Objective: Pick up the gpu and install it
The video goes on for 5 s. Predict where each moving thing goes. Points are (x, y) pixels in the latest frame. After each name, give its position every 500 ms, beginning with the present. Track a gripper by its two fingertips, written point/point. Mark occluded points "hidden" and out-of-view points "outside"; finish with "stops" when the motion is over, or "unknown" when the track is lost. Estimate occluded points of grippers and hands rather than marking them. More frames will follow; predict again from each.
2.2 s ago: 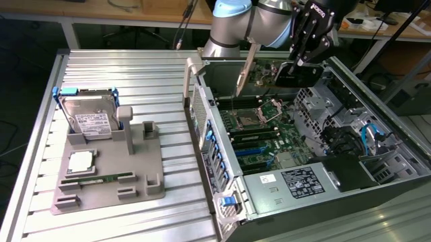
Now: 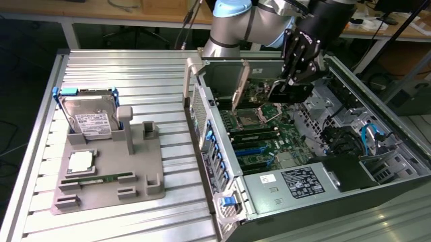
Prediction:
graphics card: (272, 91) (271, 96) (270, 102) (270, 110) (270, 111) (271, 114) (270, 115) (270, 115) (269, 116) stops
gripper: (282, 84)/(285, 90) (281, 89)/(284, 95) (281, 95)/(284, 101) (282, 103)/(285, 109) (281, 107)/(284, 113) (281, 108)/(284, 114) (281, 109)/(284, 115) (281, 109)/(284, 115) (280, 110)/(283, 116) stops

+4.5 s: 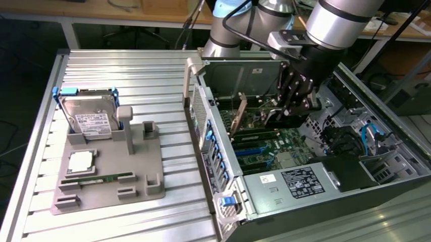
graphics card: (269, 118) (268, 119) (268, 119) (267, 120) (267, 121) (267, 121) (266, 121) (266, 123) (264, 125) (263, 128) (262, 130)
gripper: (279, 112)/(282, 118) (279, 112)/(281, 119) (278, 113)/(281, 119) (278, 114)/(281, 120) (278, 114)/(280, 120) (277, 115)/(280, 121) (277, 115)/(280, 122) (277, 116)/(280, 122) (276, 117)/(279, 124) (274, 121)/(277, 127) (272, 124)/(275, 130)

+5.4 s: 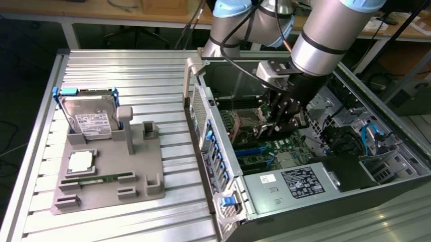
graphics card: (261, 132) (255, 136) (252, 138) (250, 139) (249, 141) stops
gripper: (270, 126)/(273, 132) (262, 130)/(265, 136) (257, 131)/(260, 137) (257, 132)/(259, 138) (255, 135)/(257, 141) stops

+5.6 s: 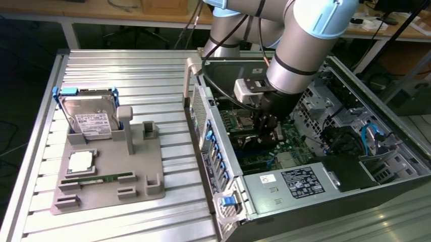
gripper: (254, 138)/(256, 144) (252, 139)/(255, 145) (252, 139)/(255, 145) (249, 142)/(252, 148) (249, 143)/(251, 149) (249, 143)/(251, 149) (249, 142)/(251, 150) (249, 136)/(254, 150) (252, 129)/(258, 144) (254, 134)/(256, 138) (255, 136)/(255, 136)

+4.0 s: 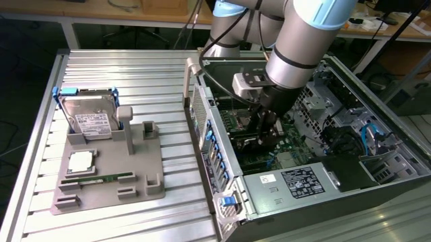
gripper: (252, 129)/(258, 144) (254, 134)/(256, 138) (255, 136)/(255, 136) (255, 136)/(255, 136) (255, 137)/(255, 137) (253, 139)/(253, 139) (252, 135)/(252, 135) (243, 134)/(243, 134) (235, 133)/(235, 134) (226, 134)/(226, 134) (225, 132)/(226, 133)

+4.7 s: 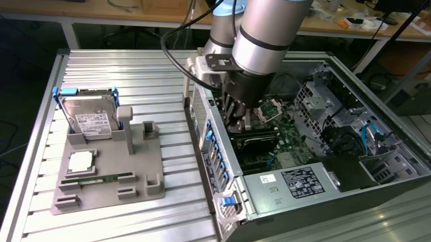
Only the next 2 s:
gripper: (225, 134)/(225, 134) (225, 132)/(226, 132) (225, 135)/(225, 135) (237, 132)/(237, 132) (237, 132)/(237, 132)

